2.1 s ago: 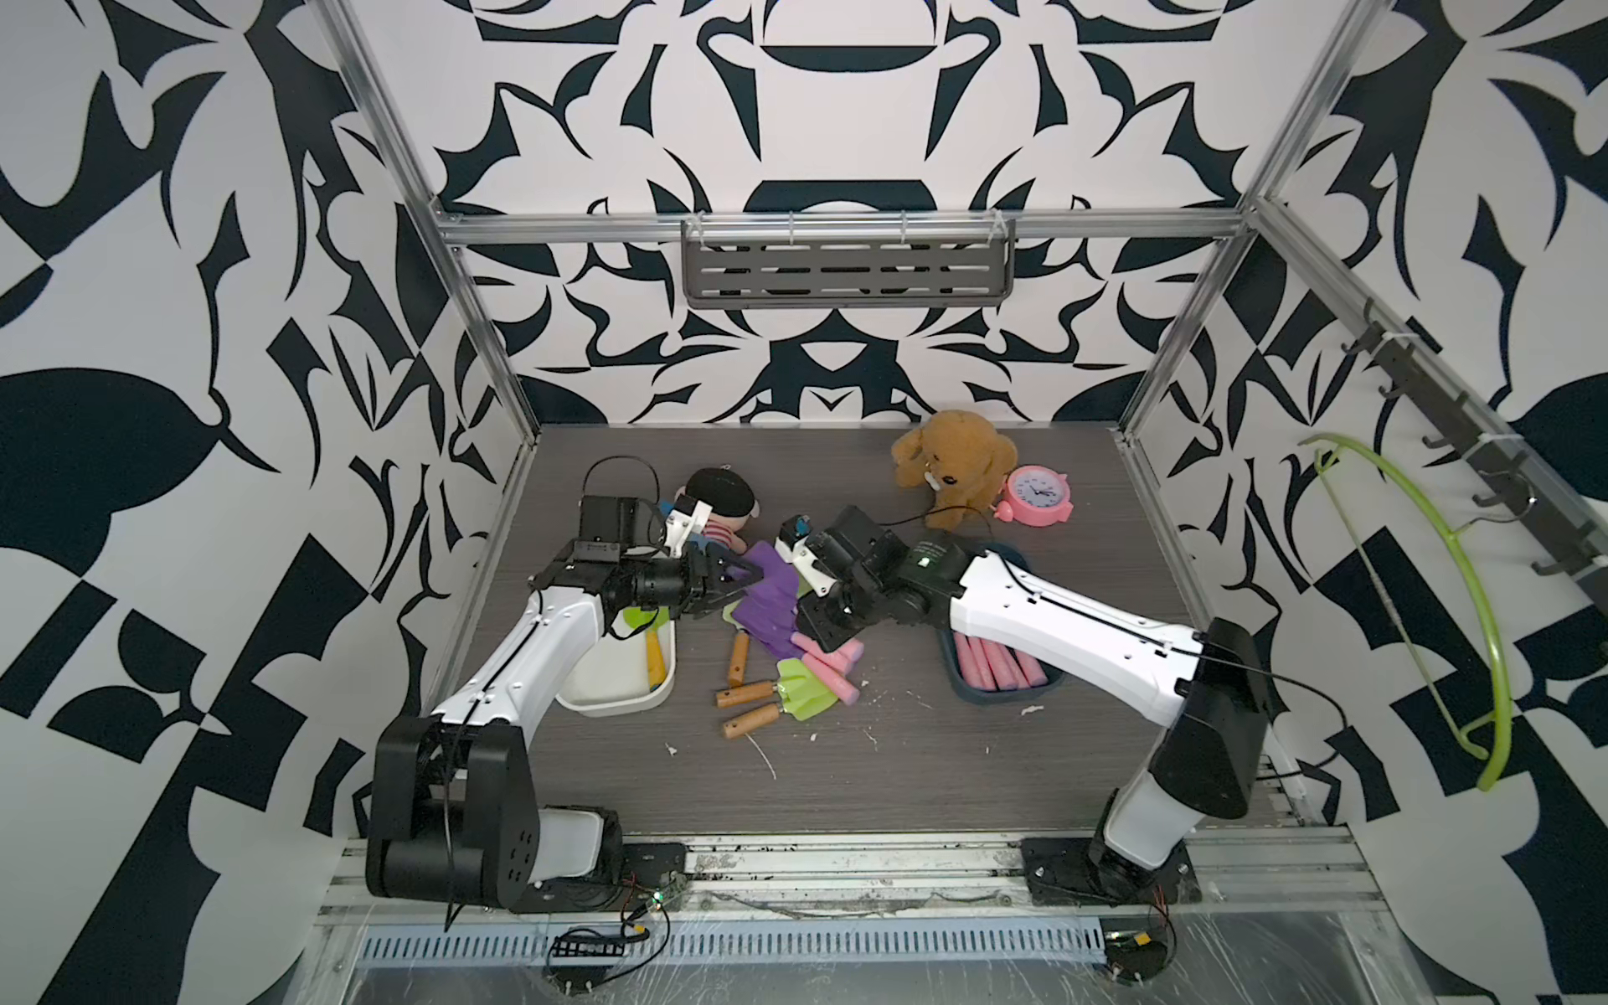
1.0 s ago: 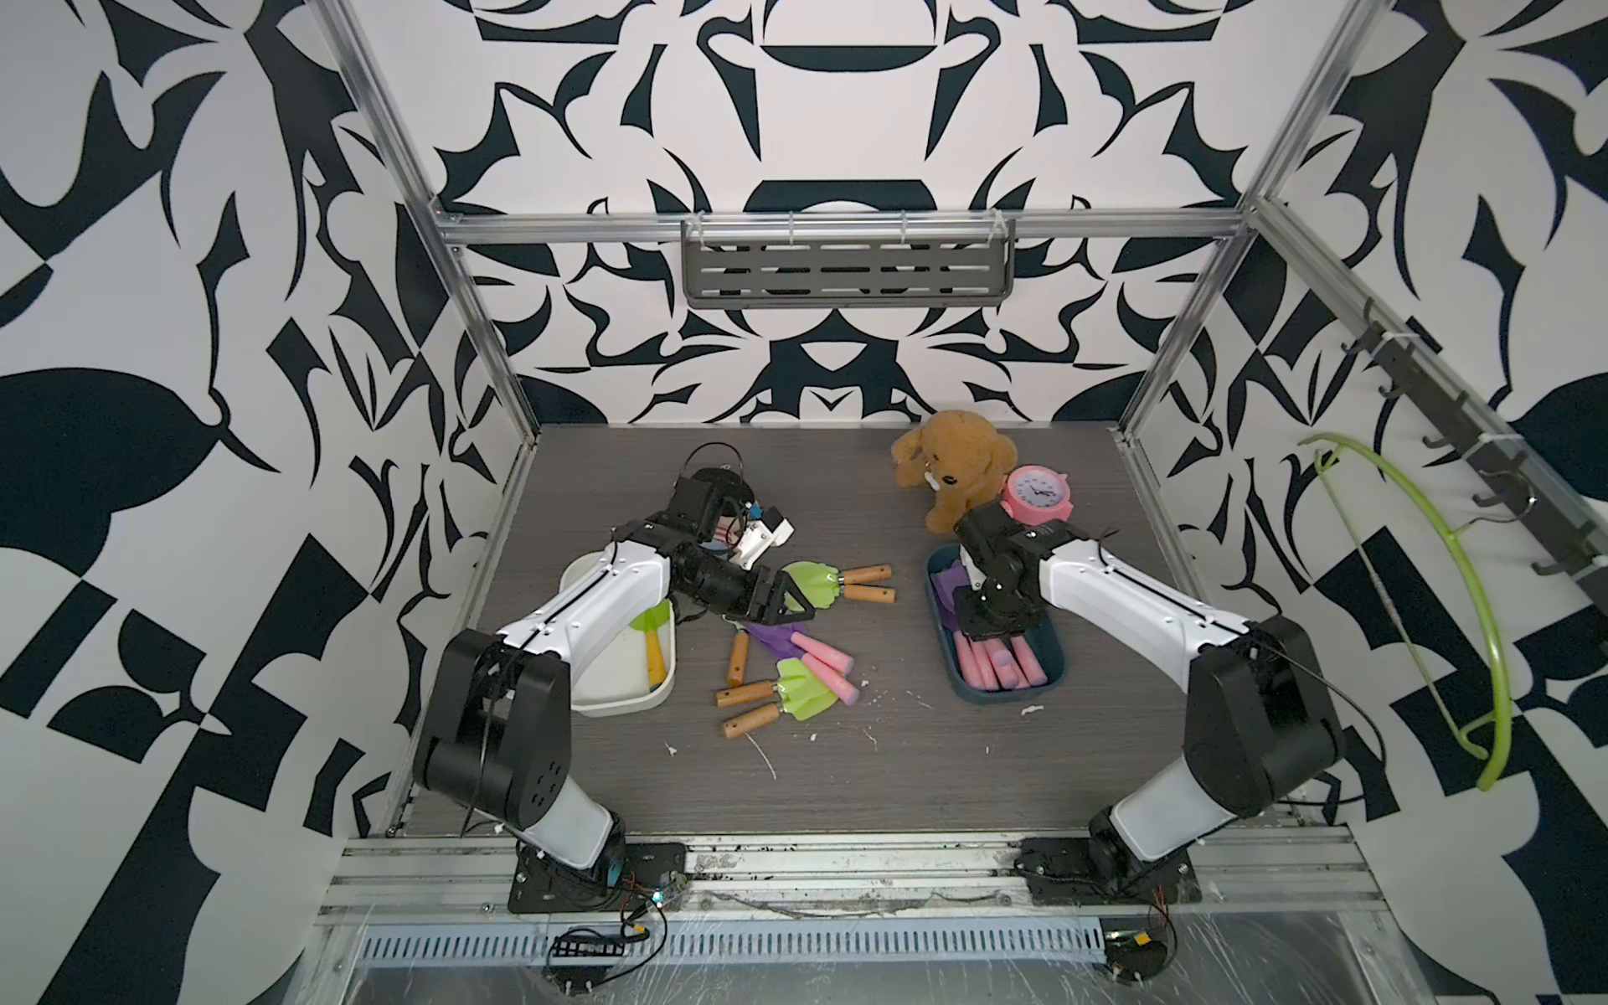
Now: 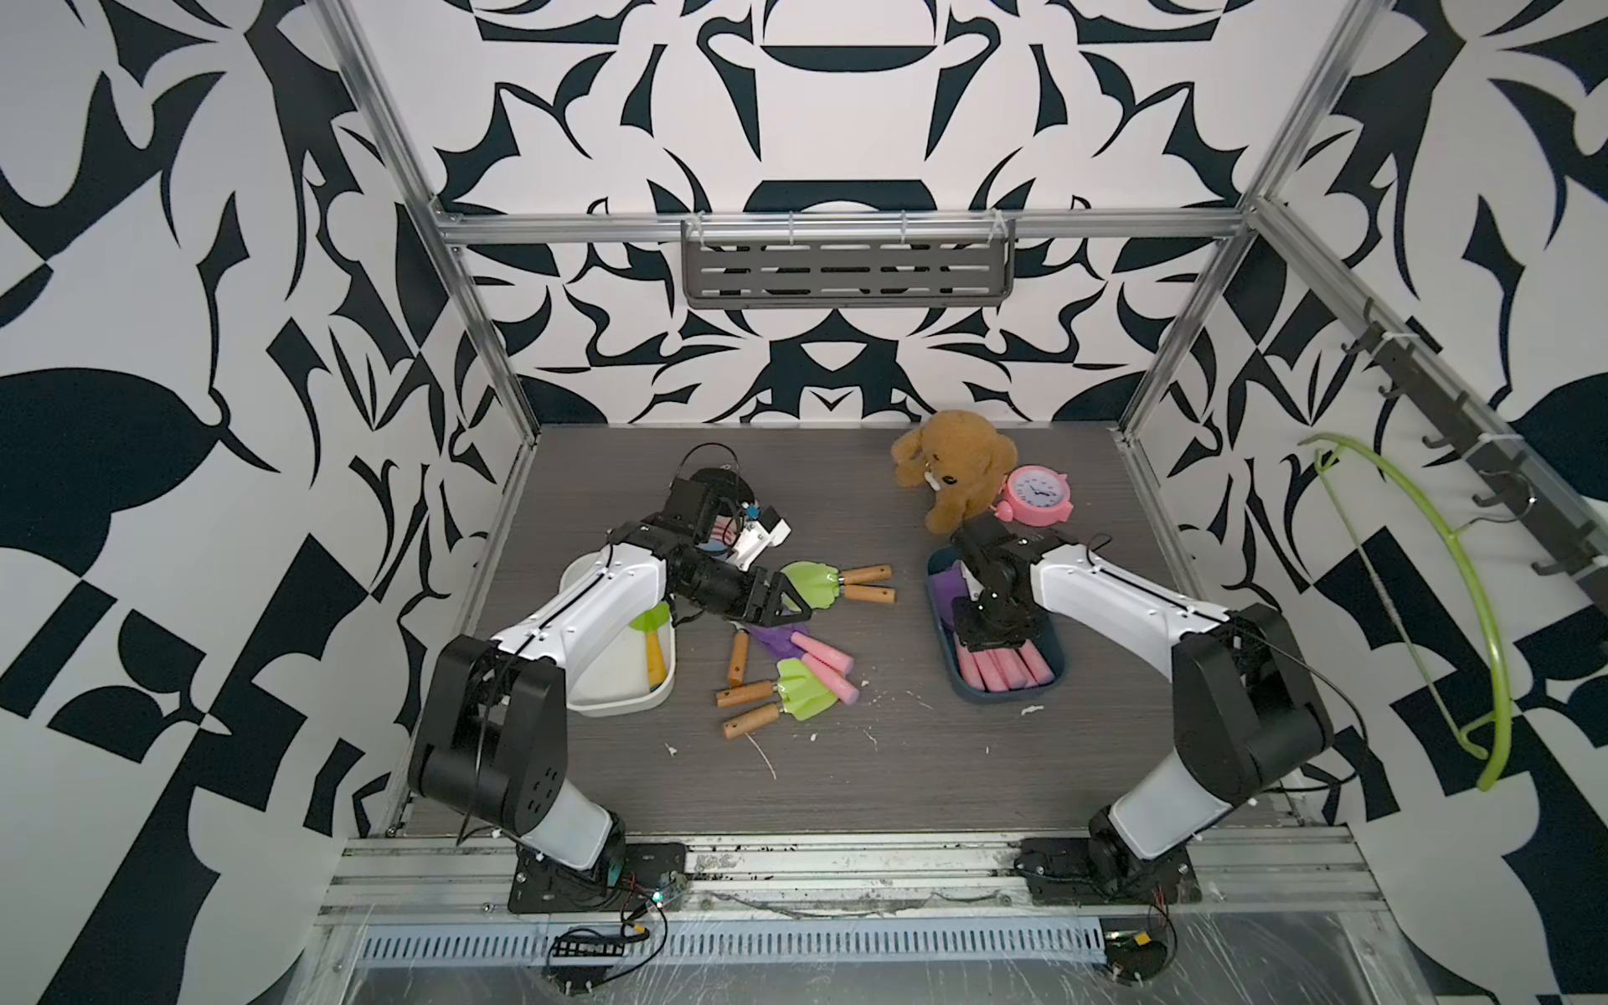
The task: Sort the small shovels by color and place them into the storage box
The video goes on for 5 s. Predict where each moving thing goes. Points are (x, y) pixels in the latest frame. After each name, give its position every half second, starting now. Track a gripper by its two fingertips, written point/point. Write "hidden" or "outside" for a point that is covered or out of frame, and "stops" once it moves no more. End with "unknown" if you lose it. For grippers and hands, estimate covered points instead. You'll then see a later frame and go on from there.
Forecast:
purple shovel with pink handle: (791, 638) (791, 632) (791, 630) (789, 629) (789, 622) (789, 611) (774, 598) (761, 593) (759, 593) (762, 595) (809, 592)
robot's left gripper: (780, 612)/(809, 615) (744, 601)/(774, 613) (714, 602)/(745, 613) (709, 600)/(739, 609) (710, 599)/(739, 608) (710, 596)/(740, 605) (724, 598)/(749, 591) (738, 580)/(742, 577) stops
robot's right gripper: (967, 641)/(986, 640) (909, 619)/(925, 615) (830, 652)/(846, 644) (811, 656)/(826, 649) (811, 656)/(822, 651) (818, 650)/(829, 645) (806, 646)/(817, 640) (783, 645)/(795, 639) (789, 627)/(805, 616) (789, 617)/(808, 604) (773, 625)/(791, 611)

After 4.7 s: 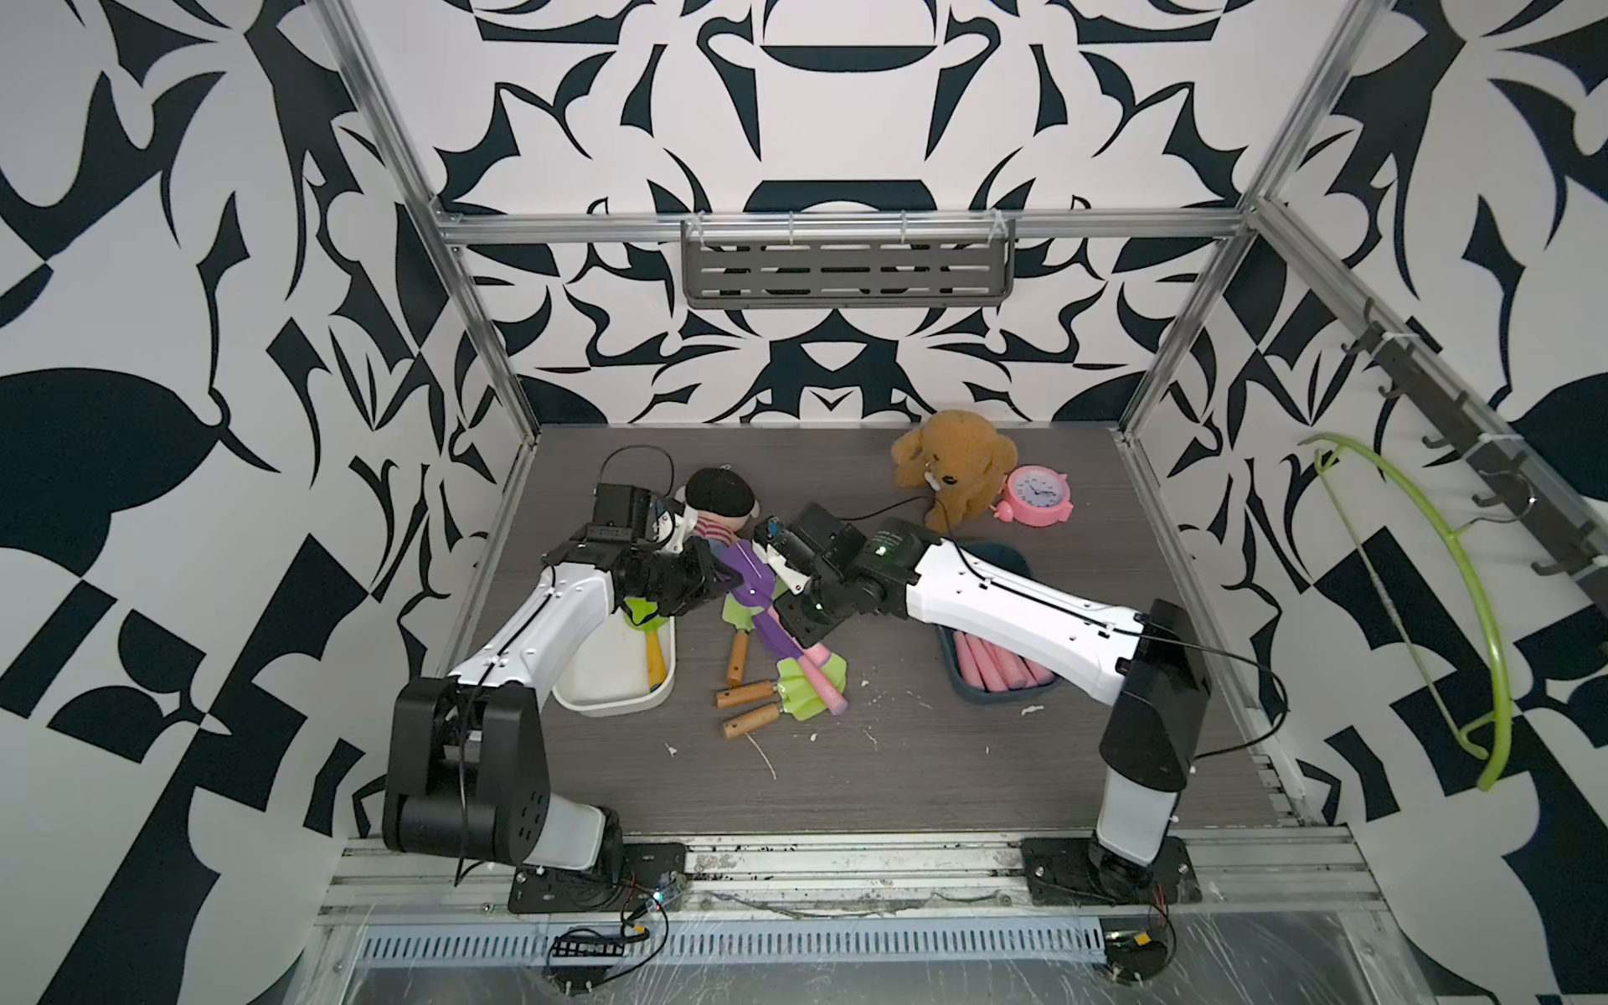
purple shovel with pink handle: (764, 595) (838, 590) (913, 584) (987, 578) (992, 618) stops
robot's left gripper: (737, 583)/(740, 581) (741, 583)/(744, 580) (751, 586)/(771, 573) (784, 588)/(814, 585) (772, 597)/(804, 595) (768, 598)/(800, 596) (765, 598)/(797, 596) (761, 597)/(793, 595) (754, 596)/(786, 593) (743, 596)/(774, 598) (692, 586)/(725, 595)
robot's right gripper: (779, 620)/(798, 607) (774, 629)/(792, 614) (802, 619)/(813, 609) (985, 603)/(999, 600) (976, 636)/(989, 633) (973, 639)/(993, 636) (978, 645)/(989, 644) (978, 623)/(997, 621) (987, 636)/(999, 634) (978, 610)/(993, 609) (840, 640)/(853, 635)

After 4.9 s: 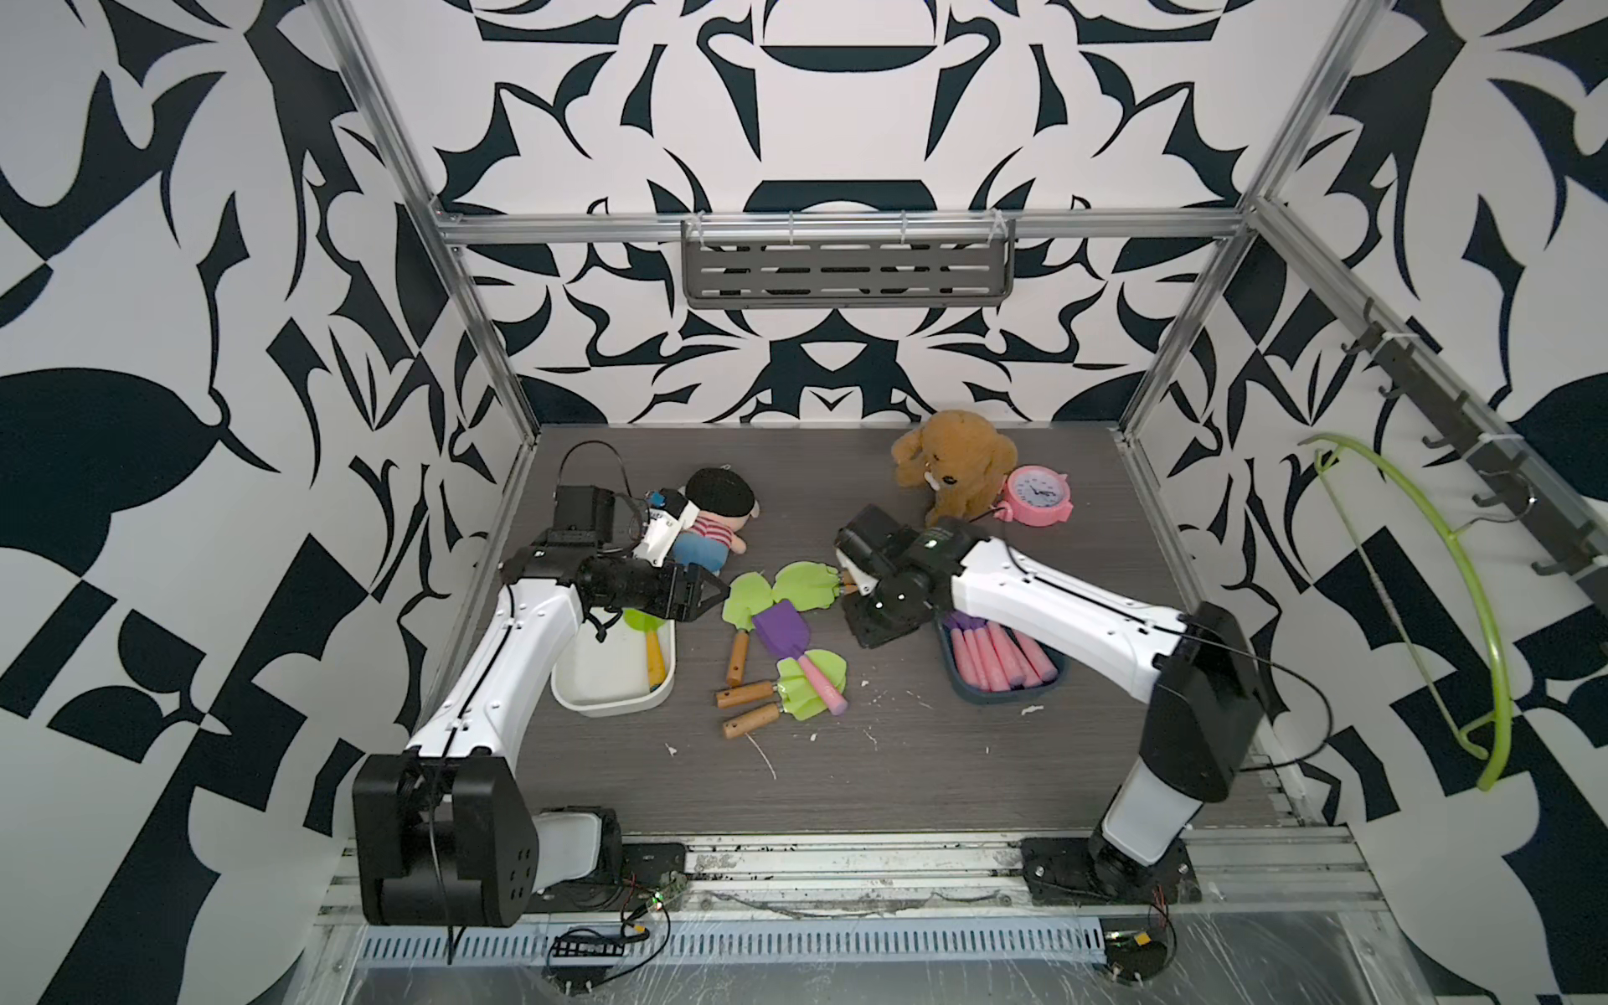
purple shovel with pink handle: (799, 656) (795, 655) (791, 653) (791, 649) (826, 641) (900, 625) (973, 609) (1012, 604) (1010, 611) stops
robot's left gripper: (696, 584)/(729, 593) (687, 589)/(720, 598) (687, 589)/(719, 597) (689, 588)/(720, 595) (693, 588)/(723, 593) (730, 592)/(753, 589) (766, 592)/(790, 594) (759, 600)/(785, 606) stops
robot's right gripper: (857, 629)/(871, 624) (802, 678)/(815, 672) (796, 669)/(809, 663) (794, 669)/(809, 661) (805, 664)/(818, 658) (809, 615)/(822, 610) (983, 606)/(998, 605) (1014, 627)/(1029, 626) (1011, 628)/(1032, 626) (1017, 636)/(1026, 635) (1014, 616)/(1031, 614)

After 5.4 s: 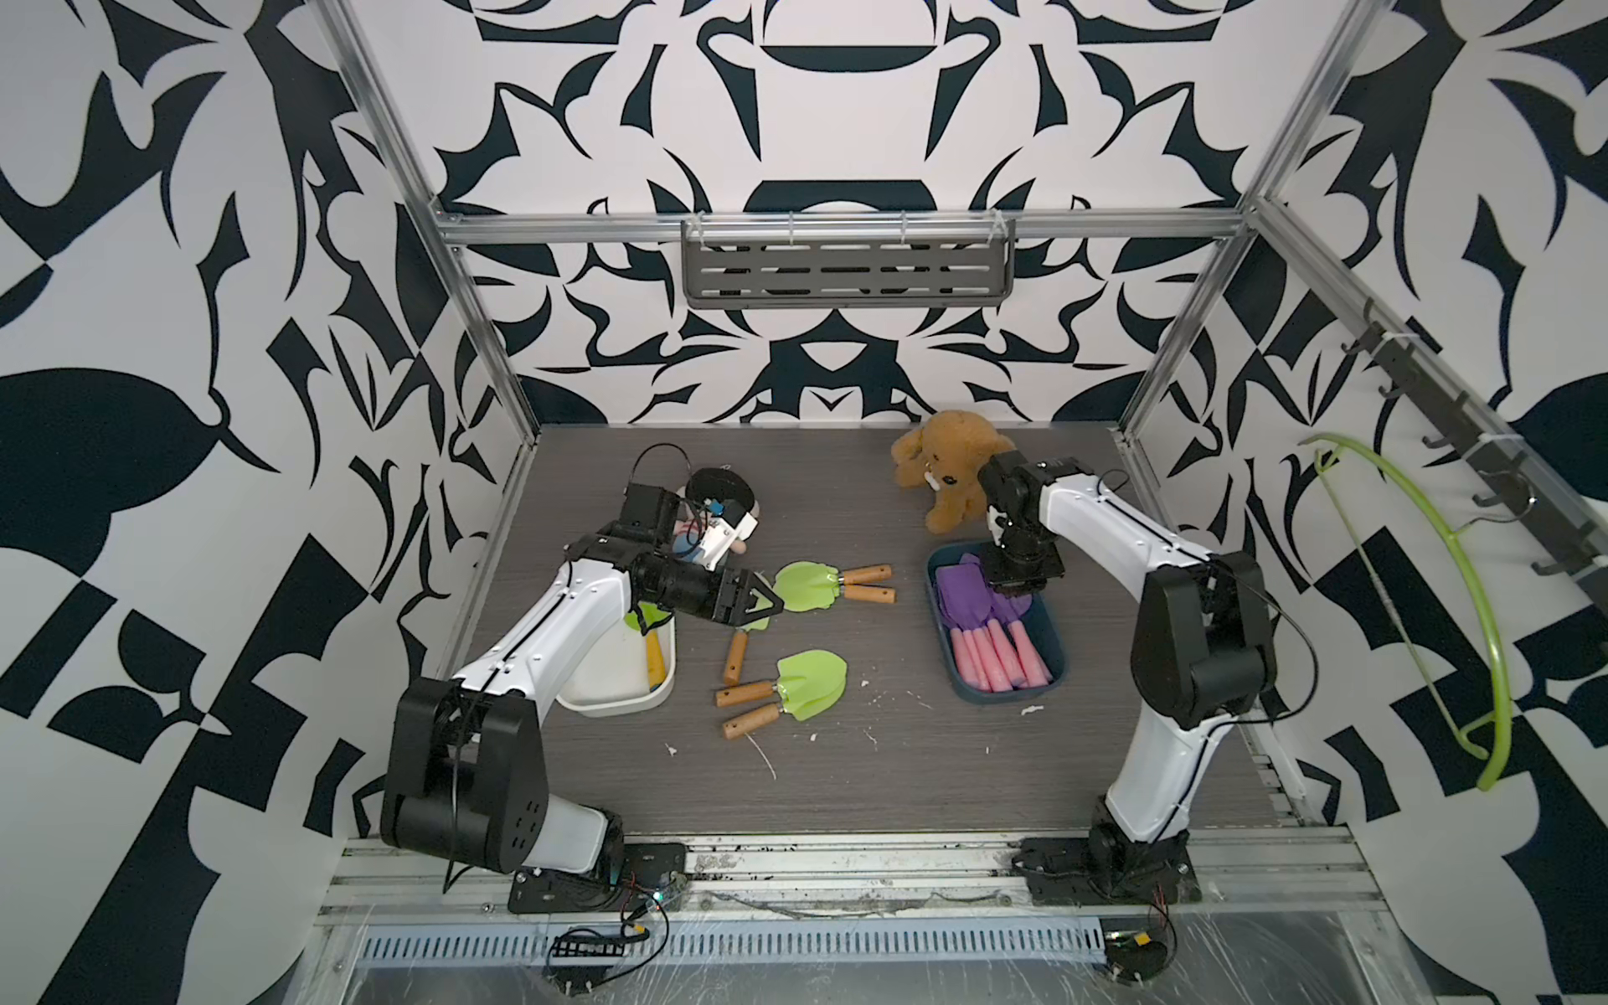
green shovel with wooden handle: (744, 626) (744, 626) (744, 626) (744, 626) (744, 626) (744, 626) (746, 627) (745, 623) (741, 608) (741, 587) (749, 577)
robot's left gripper: (754, 602)/(780, 607) (751, 601)/(778, 606) (748, 603)/(776, 609) (742, 605)/(771, 613) (732, 616)/(762, 628) (735, 636)/(759, 652) (726, 639)/(747, 651) (728, 643)/(742, 649) (717, 623)/(732, 628) (723, 603)/(738, 605) (739, 609)/(751, 612)
robot's right gripper: (1005, 591)/(1014, 590) (999, 598)/(1007, 597) (1004, 574)/(1019, 573) (976, 562)/(991, 562) (880, 598)/(893, 595) (867, 598)/(880, 595) (864, 601)/(877, 598) (864, 602)/(876, 599) (856, 595)/(868, 593) (826, 576)/(839, 575) (787, 555)/(800, 558)

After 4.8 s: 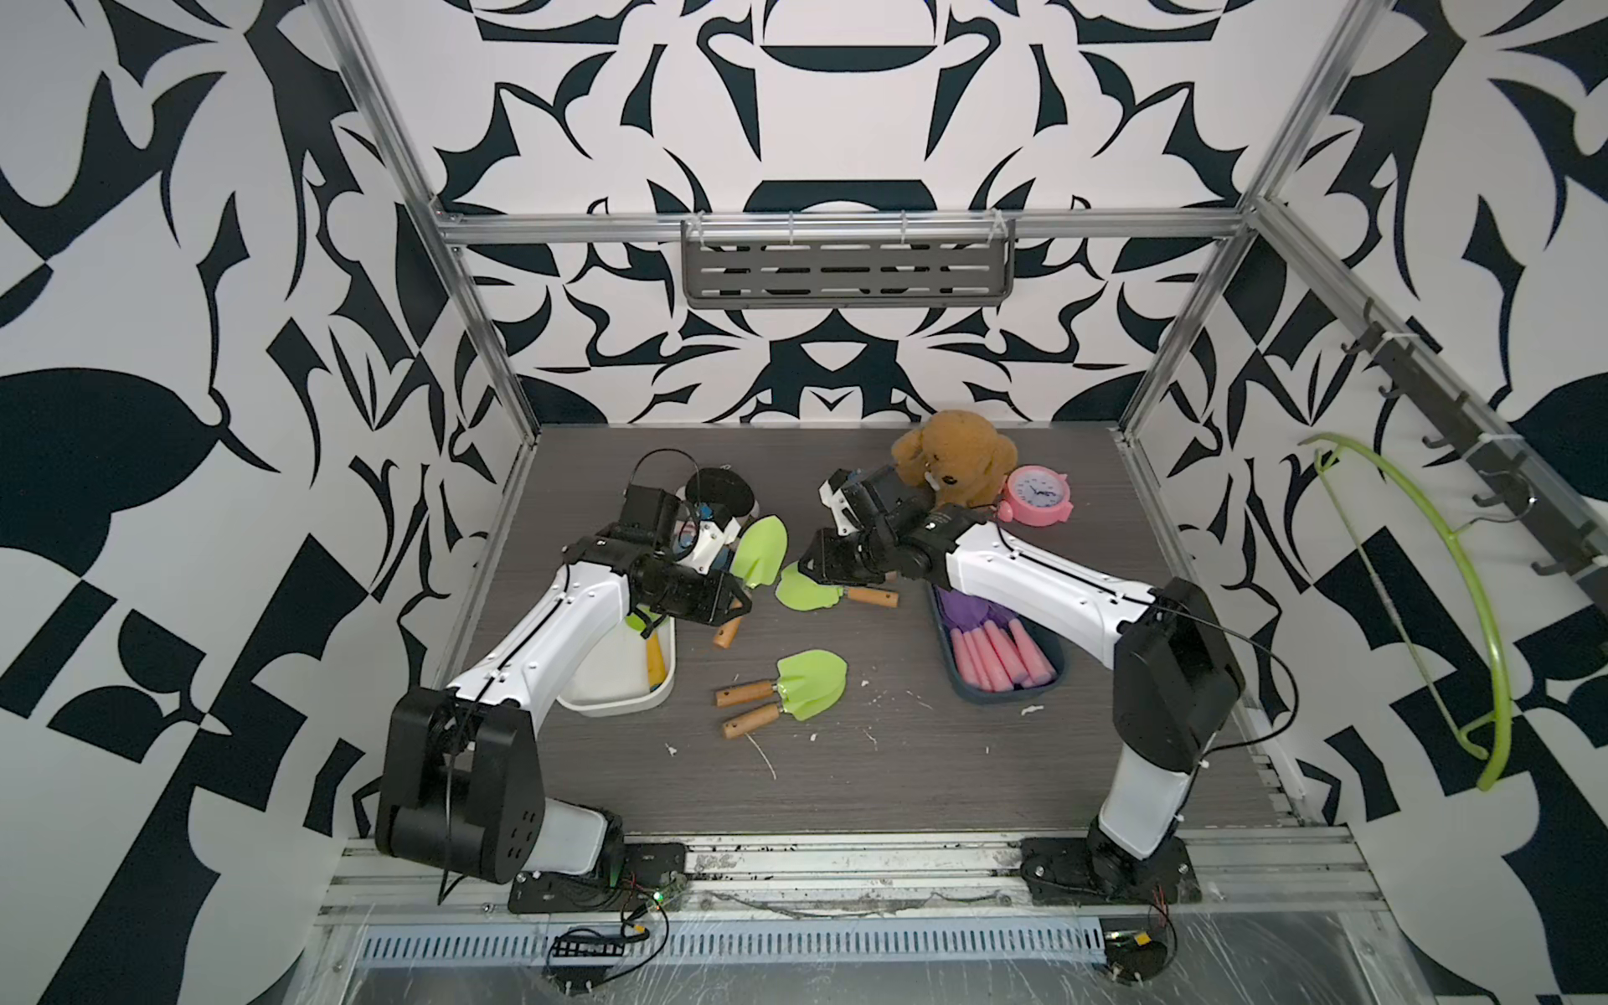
green shovel with wooden handle: (749, 578) (750, 576) (751, 573) (751, 571) (753, 576) (760, 580) (763, 580) (727, 580) (633, 585) (612, 608) (602, 626)
robot's left gripper: (735, 605)/(748, 607) (741, 608)/(753, 611) (743, 605)/(753, 604) (743, 603)/(754, 602) (744, 606)/(755, 608) (744, 599)/(762, 602) (761, 610)/(774, 613) (745, 607)/(755, 608) (619, 614)/(634, 612) (594, 637)/(609, 636) (585, 650)/(600, 649)
robot's right gripper: (797, 563)/(810, 565) (784, 549)/(797, 553) (808, 532)/(822, 535) (774, 533)/(788, 537) (762, 538)/(762, 539) (774, 541)/(774, 541) (772, 541)/(772, 541) (760, 536)/(776, 536) (770, 556)/(786, 556) (786, 555)/(803, 554) (795, 562)/(812, 560)

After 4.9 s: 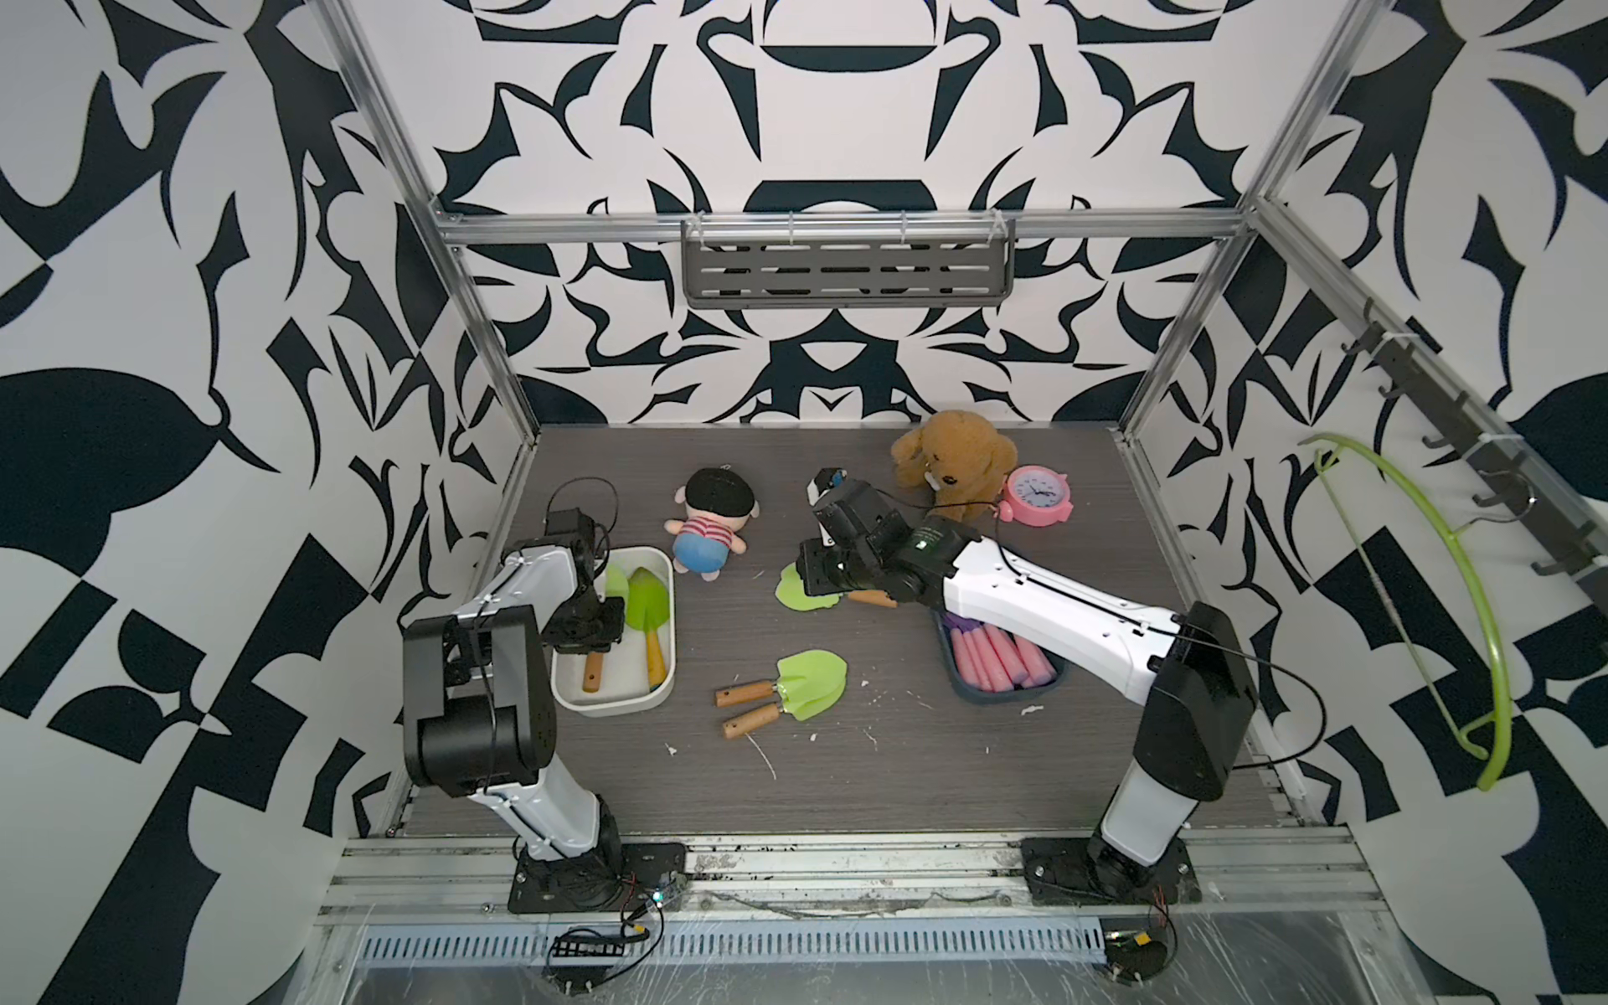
robot's left gripper: (588, 649)/(603, 648) (580, 649)/(598, 647) (577, 647)/(608, 642) (514, 637)/(575, 603) (544, 628)/(600, 594) (589, 612)/(649, 598) (586, 583)/(648, 575) (675, 604)/(720, 627) (749, 671)/(766, 721) (749, 669)/(766, 702) (762, 677)/(771, 696)
robot's right gripper: (795, 561)/(811, 560) (796, 562)/(813, 560) (797, 561)/(814, 559) (779, 565)/(795, 563) (775, 567)/(791, 566) (774, 567)/(790, 566) (795, 564)/(811, 559) (850, 613)/(866, 606) (854, 625)/(870, 622) stops

